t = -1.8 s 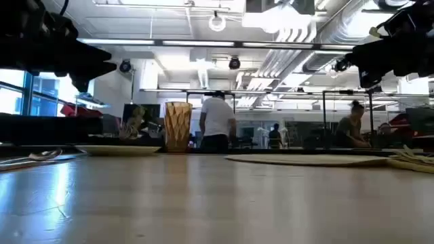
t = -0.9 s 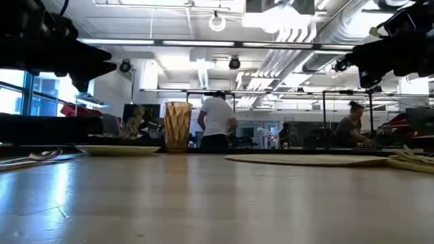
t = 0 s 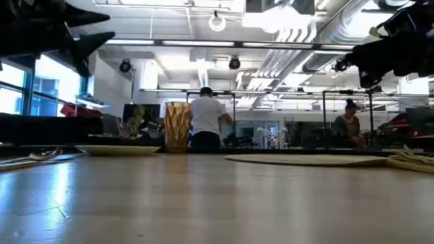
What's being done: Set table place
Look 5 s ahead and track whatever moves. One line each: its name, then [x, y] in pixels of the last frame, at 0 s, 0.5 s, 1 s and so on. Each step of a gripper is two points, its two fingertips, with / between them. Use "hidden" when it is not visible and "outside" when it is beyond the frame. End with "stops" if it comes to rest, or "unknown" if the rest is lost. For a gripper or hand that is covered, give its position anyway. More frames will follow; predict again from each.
amber faceted cup: [178, 127] [178, 127] [178, 127] [178, 127] [173, 115] [171, 108] hidden hidden hidden hidden hidden
left gripper: [115, 34]/[111, 17] [104, 20]/[102, 4] [174, 44]/[181, 38] [180, 103]/[188, 100] [177, 95]/[182, 92] [176, 89]/[178, 87] outside outside outside outside outside
right gripper: [344, 58]/[352, 49] [344, 58]/[352, 49] [344, 58]/[352, 49] [344, 58]/[352, 49] [344, 58]/[352, 49] [344, 58]/[352, 49] [344, 58]/[352, 49] [344, 58]/[352, 49] [344, 58]/[352, 49] [344, 58]/[352, 49] [344, 44]/[352, 35]

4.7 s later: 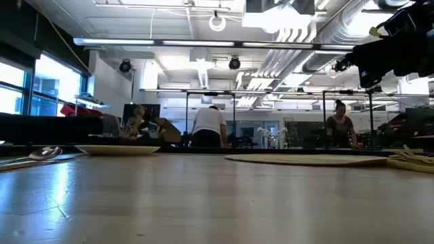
left gripper: outside outside outside [198, 2]/[194, 0] [190, 11]/[191, 8] [190, 12]/[192, 9] [191, 10]/[193, 7] [191, 8]/[193, 4] [191, 7]/[193, 3] [191, 7]/[193, 3] outside
right gripper: [344, 58]/[352, 49] [344, 36]/[352, 27] [344, 14]/[353, 4] [316, 7]/[325, 0] [380, 45]/[394, 49] [433, 85]/[433, 85] outside outside outside outside [288, 105]/[294, 106]

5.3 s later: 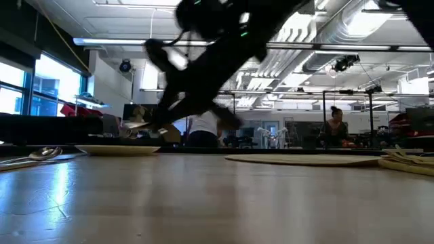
copper utensil: [144, 127] [83, 146] [35, 163] stops
yellow cloth napkin: [410, 163] [410, 163] [410, 163] [410, 163] [410, 163] [410, 164] [409, 164] [411, 166] [375, 150] [345, 142] [340, 160]
right gripper: [149, 127]/[154, 131] [90, 141]/[96, 145] [26, 149]/[46, 157] [159, 95]/[186, 111] [334, 87]/[350, 91] [414, 110]/[429, 109] [395, 155]/[419, 155] [392, 161]/[412, 161] [354, 114]/[367, 112] [324, 88]/[331, 85] [321, 133]/[333, 131]

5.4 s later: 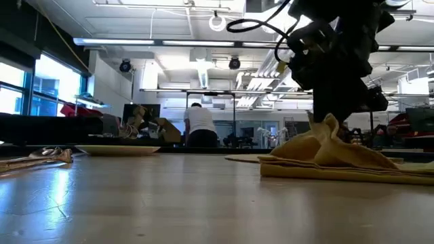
yellow cloth napkin: [340, 158] [339, 157] [339, 156] [340, 138] [286, 113] [206, 124] [217, 147] [214, 153] [212, 157] [212, 157] [230, 155]
right gripper: [319, 126]/[335, 127] [314, 127]/[332, 126] [309, 129]/[329, 125] [305, 91]/[323, 86] [283, 32]/[293, 29] [265, 56]/[270, 54] [296, 117]/[299, 115] [309, 124]/[313, 123] [320, 137]/[330, 137] [325, 156]/[341, 157] [338, 146]/[349, 148]

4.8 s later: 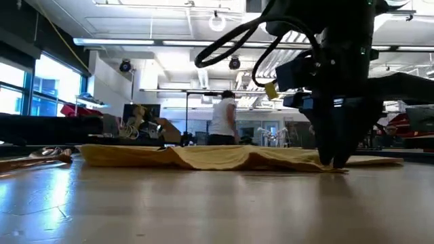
yellow cloth napkin: [212, 157] [258, 150] [267, 123] [272, 113] [272, 113] [271, 114] [272, 118] [278, 131] [281, 150] [278, 160] [282, 157]
left gripper: outside outside [202, 30]/[202, 15] [261, 51]/[266, 36] [284, 53]/[289, 45] [282, 57]/[286, 54] [277, 71]/[281, 68] [266, 99]/[270, 96] [243, 105]/[247, 102] [205, 77]/[208, 74] [175, 65]/[179, 63]
right gripper: [325, 165]/[338, 168] [358, 119]/[367, 119] [332, 41]/[340, 39] [326, 19]/[336, 16] [326, 19]/[336, 16] [326, 21]/[336, 18] [319, 25]/[340, 23] [315, 26]/[344, 25] [323, 26]/[352, 27] [357, 76]/[388, 79] [386, 138]/[414, 140]

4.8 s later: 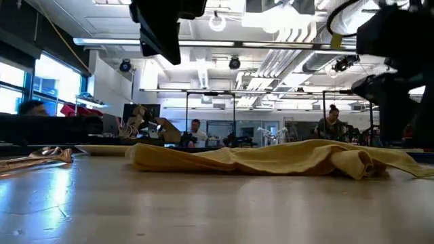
yellow cloth napkin: [278, 160] [288, 153] [269, 118] [264, 113] [265, 114] [265, 102] [286, 89] [331, 98] [346, 109] [335, 109] [331, 114]
left gripper: [176, 64]/[180, 63] [173, 66]/[178, 64] [237, 23]/[244, 14] [248, 34]/[265, 27] [240, 63]/[260, 62] [227, 78]/[237, 81] [204, 50]/[210, 49] [217, 27]/[222, 17] [286, 49]/[300, 24] [317, 76]/[342, 49] [307, 103]/[330, 91]
right gripper: [389, 147]/[427, 150] [381, 124]/[394, 123] [306, 30]/[313, 28] [289, 6]/[295, 4] [293, 3]/[299, 2] [297, 0]/[304, 0] outside outside outside outside outside

